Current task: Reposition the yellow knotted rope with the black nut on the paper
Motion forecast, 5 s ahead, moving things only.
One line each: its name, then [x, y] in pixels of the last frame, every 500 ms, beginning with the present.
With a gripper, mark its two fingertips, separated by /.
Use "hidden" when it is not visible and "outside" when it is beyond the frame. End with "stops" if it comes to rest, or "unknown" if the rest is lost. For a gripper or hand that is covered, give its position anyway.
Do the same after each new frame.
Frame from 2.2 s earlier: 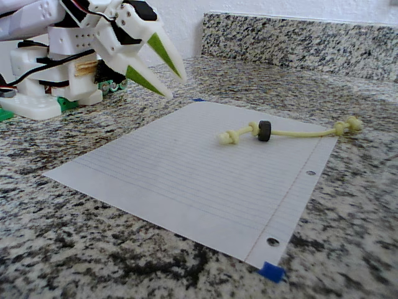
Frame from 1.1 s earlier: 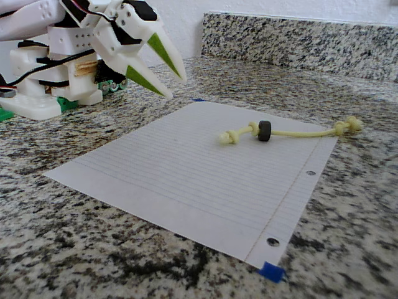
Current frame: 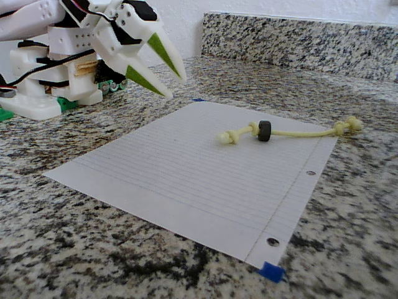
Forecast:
yellow knotted rope with black nut: [289, 131] [289, 131] [289, 131] [289, 131] [289, 131] [289, 131] [289, 131] [289, 131] [285, 125] [281, 117] [262, 112]
white and green gripper: [172, 98]/[185, 83] [171, 92]/[185, 79] [186, 87]/[204, 75] [206, 82]/[228, 72] [208, 104]/[231, 101] [210, 123]/[234, 125] [216, 130]/[240, 131] [221, 137]/[245, 138] [223, 126]/[246, 127] [224, 111]/[247, 111] [225, 98]/[247, 98]

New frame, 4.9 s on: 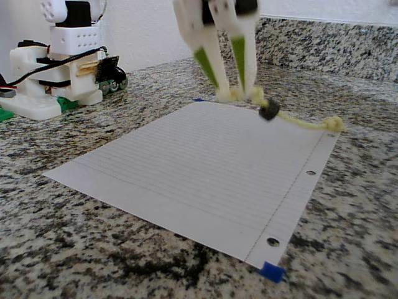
yellow knotted rope with black nut: [277, 111] [199, 117] [121, 124] [94, 128] [142, 129] [191, 129] [205, 135] [210, 141] stops
white and green gripper: [225, 98]/[247, 98] outside outside outside outside [193, 88]/[210, 81] [198, 86]/[222, 71] [201, 89]/[232, 68] [195, 115]/[224, 102] [188, 142]/[216, 137] [183, 163]/[210, 165]

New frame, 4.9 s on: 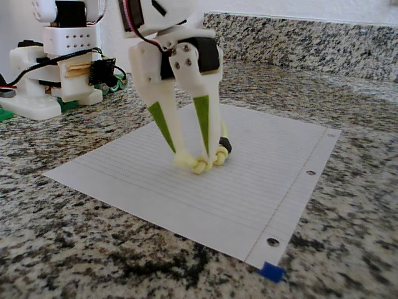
yellow knotted rope with black nut: [211, 141] [211, 141] [211, 141] [210, 142] [210, 142] [208, 142] [206, 141] [195, 126] [178, 101] [162, 75] [149, 85]
white and green gripper: [183, 163]/[210, 164] [182, 163]/[211, 167] [183, 163]/[213, 168] [187, 163]/[217, 168] [191, 164]/[220, 168] [193, 165]/[220, 168] [192, 168]/[213, 169] outside outside outside outside

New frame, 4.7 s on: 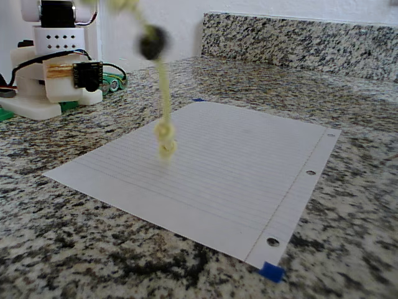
yellow knotted rope with black nut: [155, 65] [145, 99] [172, 125] [197, 135] [206, 137] [215, 140] stops
white and green gripper: outside outside [207, 71]/[222, 64] [210, 76]/[229, 66] [214, 84]/[242, 70] [219, 92]/[254, 73] [198, 88]/[232, 64] [178, 85]/[210, 54] [166, 96]/[195, 69] [153, 107]/[180, 84] [146, 114]/[170, 93]

